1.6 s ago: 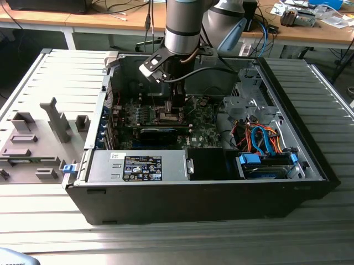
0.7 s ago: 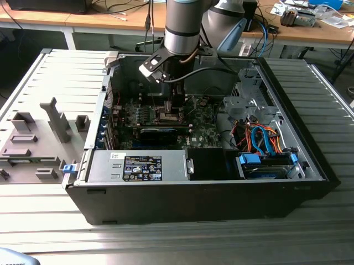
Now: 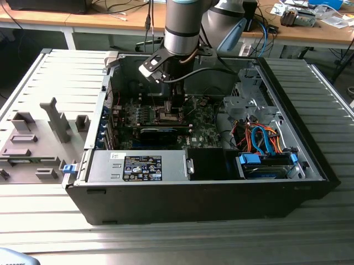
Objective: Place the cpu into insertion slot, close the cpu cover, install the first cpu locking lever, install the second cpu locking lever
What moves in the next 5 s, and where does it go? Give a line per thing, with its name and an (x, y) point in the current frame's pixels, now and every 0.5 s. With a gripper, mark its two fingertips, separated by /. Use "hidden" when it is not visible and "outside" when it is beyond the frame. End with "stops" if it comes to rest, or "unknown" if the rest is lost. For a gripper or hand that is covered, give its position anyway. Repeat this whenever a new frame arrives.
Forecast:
silver cpu chip: (171, 107) (171, 106) (171, 107) (170, 108) (169, 110) (168, 112) stops
gripper: (174, 114)/(173, 104) (174, 114)/(173, 104) (173, 114)/(172, 104) (173, 116)/(171, 105) (171, 118)/(170, 107) (170, 119)/(169, 109) stops

